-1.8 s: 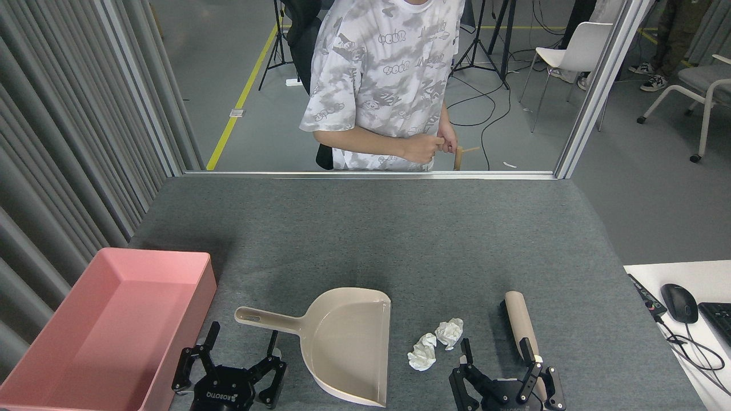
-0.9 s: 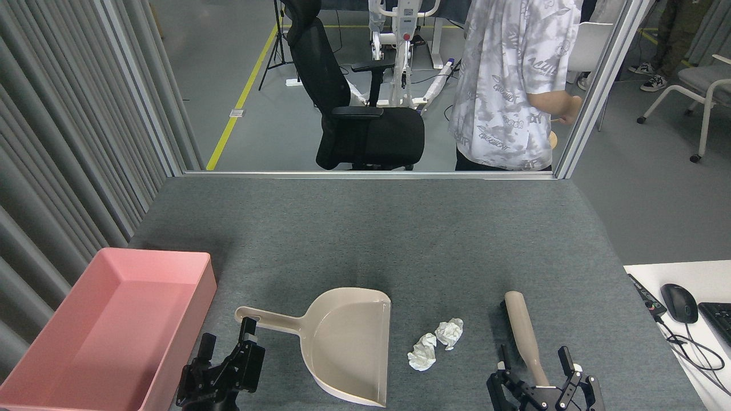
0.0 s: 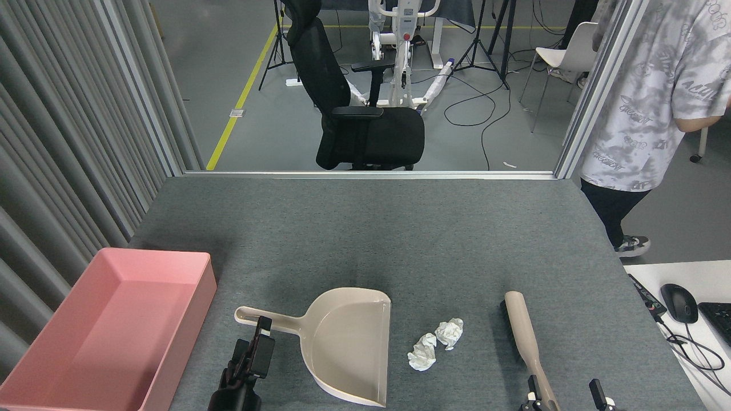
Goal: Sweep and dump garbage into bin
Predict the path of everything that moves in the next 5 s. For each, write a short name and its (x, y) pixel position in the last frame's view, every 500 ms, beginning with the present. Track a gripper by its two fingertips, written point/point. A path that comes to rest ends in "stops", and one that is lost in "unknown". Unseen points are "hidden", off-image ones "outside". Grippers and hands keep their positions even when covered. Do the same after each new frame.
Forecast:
beige hand brush: (527, 345) (527, 345) (527, 345) (527, 345) (527, 345) (526, 343) (525, 342) (525, 343) (511, 349) (460, 354) (394, 354)
crumpled white paper ball: (449, 333) (449, 333) (449, 333) (449, 333) (449, 333) (449, 333) (449, 333) (449, 333) (449, 333) (420, 335) (353, 346)
crumpled white paper ball: (423, 353) (423, 353) (423, 353) (423, 353) (423, 353) (423, 353) (423, 353) (423, 353) (423, 353) (409, 358) (375, 372)
robot's left gripper: (242, 340)/(261, 318) (245, 342)/(264, 320) (244, 331)/(263, 309) (240, 331)/(259, 308) (238, 332)/(258, 309) (240, 334)/(259, 311) (242, 328)/(261, 304) (246, 311)/(254, 301) (247, 306)/(251, 301) stops
robot's right gripper: (593, 379)/(536, 375) (586, 396)/(531, 391) (577, 405)/(524, 400) (566, 394)/(524, 389) (549, 385)/(535, 384) (542, 386)/(540, 386) (543, 386)/(541, 386) (544, 387)/(542, 387) (532, 394)/(532, 394) (491, 402)/(491, 402) (411, 407)/(411, 407)

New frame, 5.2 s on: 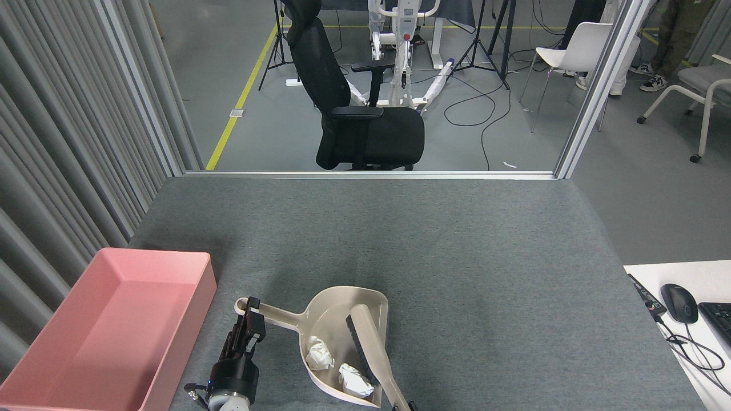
beige dustpan: (335, 340) (333, 341) (333, 341) (333, 341) (333, 341) (313, 336) (287, 328) (275, 325) (272, 327) (274, 323) (273, 310)
beige hand brush: (372, 353) (395, 318) (505, 331) (512, 338) stops
crumpled white paper ball: (319, 354) (320, 356) (320, 356) (320, 356) (319, 356) (297, 350) (273, 341) (261, 339) (260, 341) (262, 339) (263, 330)
crumpled white paper ball: (355, 380) (356, 379) (356, 379) (356, 379) (356, 379) (336, 373) (313, 367) (307, 364) (308, 366) (311, 362) (316, 347)
robot's left gripper: (244, 305)/(248, 301) (244, 307)/(248, 303) (244, 307)/(248, 303) (244, 308)/(248, 303) (243, 306)/(247, 302) (223, 297)/(223, 297) (194, 277)/(194, 277) (179, 274)/(179, 274) (181, 279)/(181, 279) (182, 284)/(183, 283) (174, 283)/(174, 282)
robot's right gripper: (401, 404)/(401, 404) (414, 363)/(414, 363) (527, 368)/(527, 368) (564, 383)/(516, 385) (594, 377)/(549, 383) (618, 372)/(570, 378) stops

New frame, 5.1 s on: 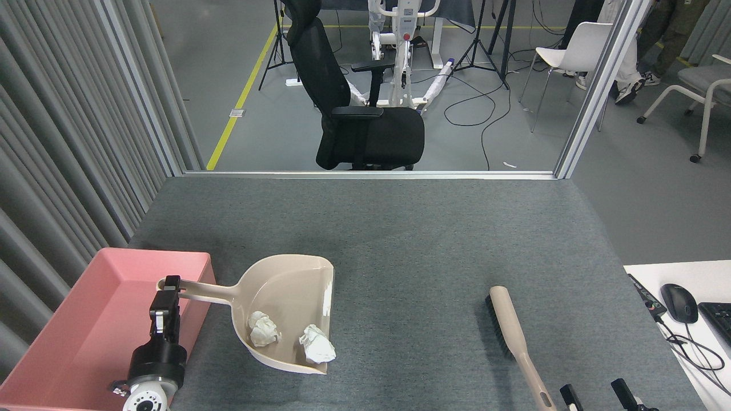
beige dustpan: (273, 308) (217, 285) (121, 266) (52, 279) (28, 275) (122, 250) (277, 278) (330, 314) (327, 338) (328, 346) (330, 351)
crumpled white paper ball: (263, 329) (209, 309) (113, 292) (33, 302) (92, 354) (135, 374) stops
crumpled white paper ball: (316, 345) (263, 315) (171, 293) (105, 315) (117, 344) (124, 352) stops
robot's left gripper: (172, 283)/(171, 282) (114, 281)/(112, 279) outside outside outside outside (193, 239)/(193, 234) (259, 272)/(262, 268) (237, 301)/(242, 292) (225, 334)/(246, 310) (209, 351)/(250, 343)
robot's right gripper: (616, 378)/(568, 384) (611, 385)/(563, 391) (603, 388)/(554, 395) (598, 386)/(550, 393) (598, 386)/(550, 392) (598, 387)/(550, 393) (605, 392)/(555, 397) (609, 402)/(559, 406) stops

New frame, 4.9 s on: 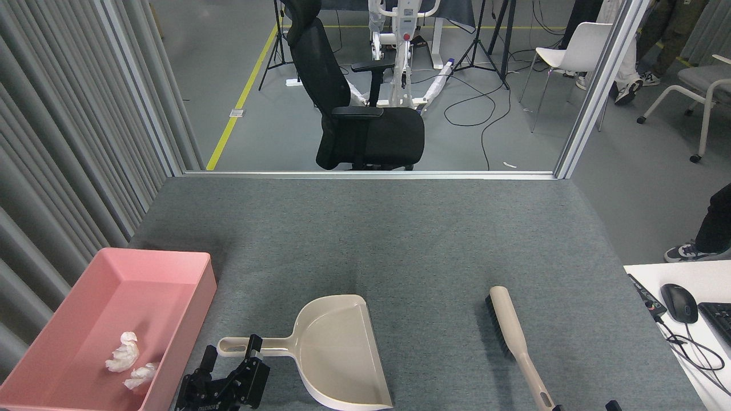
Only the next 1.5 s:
robot's left gripper: (211, 347)/(251, 336) (205, 349)/(255, 353) (189, 325)/(243, 337) (181, 324)/(237, 335)
robot's right gripper: (609, 401)/(559, 405) (607, 399)/(558, 403) (614, 386)/(562, 388) (575, 365)/(520, 365)

